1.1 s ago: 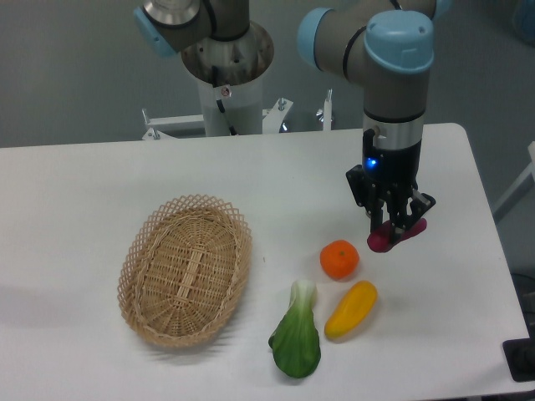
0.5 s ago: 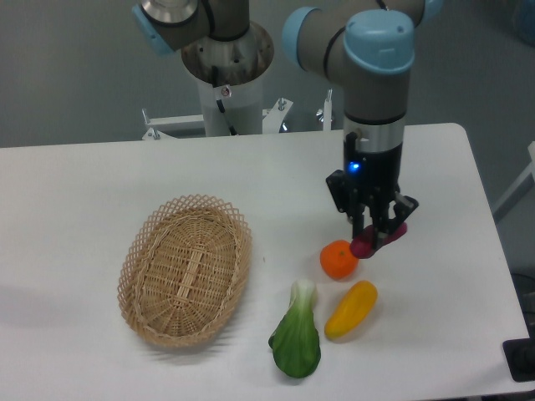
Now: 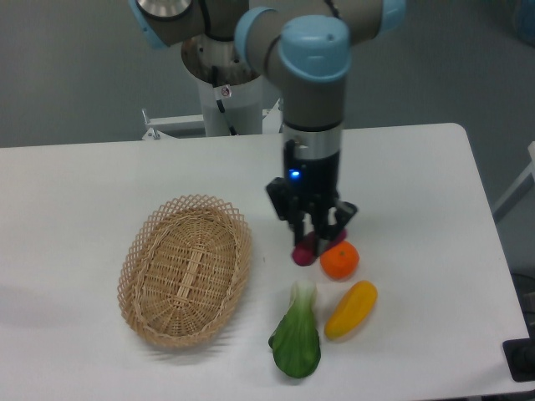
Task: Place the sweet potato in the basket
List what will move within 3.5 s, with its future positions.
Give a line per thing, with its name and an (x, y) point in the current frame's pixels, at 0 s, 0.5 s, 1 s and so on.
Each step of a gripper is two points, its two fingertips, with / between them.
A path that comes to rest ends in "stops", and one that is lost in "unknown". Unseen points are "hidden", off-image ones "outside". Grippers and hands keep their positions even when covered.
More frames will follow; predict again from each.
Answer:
purple sweet potato: (318, 248) (217, 266) (185, 265) (180, 269) (182, 275) (183, 281) stops
gripper: (321, 253)/(303, 245) (219, 271)/(202, 263) (173, 275)/(161, 265) (178, 273)/(169, 261) (181, 273)/(171, 259) (190, 289)/(162, 258) (264, 303)/(218, 282) (362, 257)/(317, 232)

